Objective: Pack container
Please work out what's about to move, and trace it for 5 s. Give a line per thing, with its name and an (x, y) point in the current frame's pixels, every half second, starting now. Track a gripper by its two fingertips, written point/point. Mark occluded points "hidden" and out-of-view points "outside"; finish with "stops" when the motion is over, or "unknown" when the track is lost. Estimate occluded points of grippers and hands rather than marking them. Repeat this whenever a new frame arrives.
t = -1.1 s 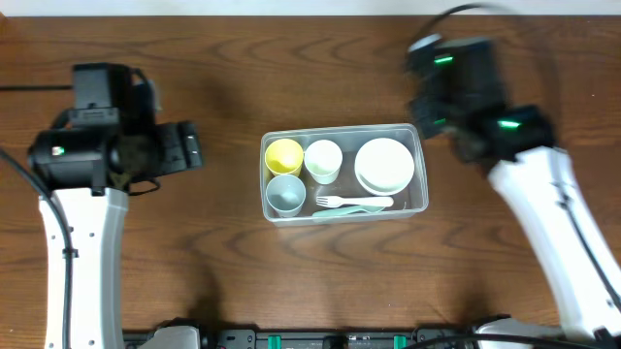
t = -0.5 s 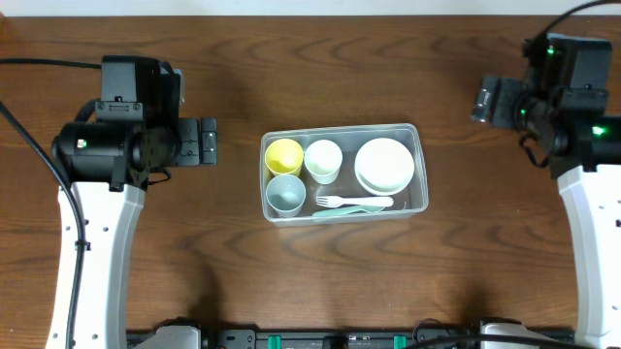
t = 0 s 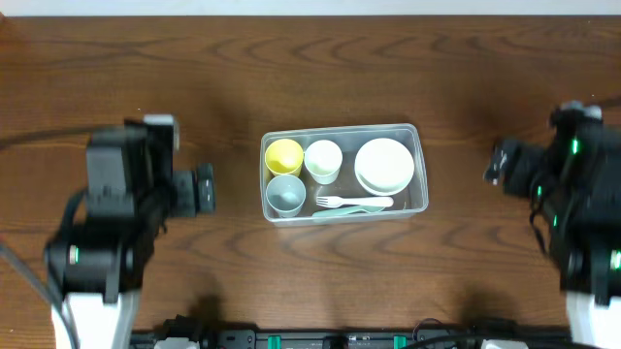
robot's left gripper: (148, 178)/(207, 176) (133, 223)/(196, 222) (135, 224)/(198, 222) (135, 224)/(198, 222) (135, 224)/(198, 222) (135, 224)/(198, 222) (135, 224)/(197, 222) (135, 224)/(198, 222) (139, 245)/(199, 243) (158, 201)/(212, 198) (164, 198)/(216, 196)
robot's right gripper: (497, 149)/(556, 164) (477, 211)/(530, 225) (465, 216)/(517, 226) (464, 219)/(516, 229) (458, 199)/(516, 195) (444, 194)/(499, 187) (440, 198)/(493, 190) stops

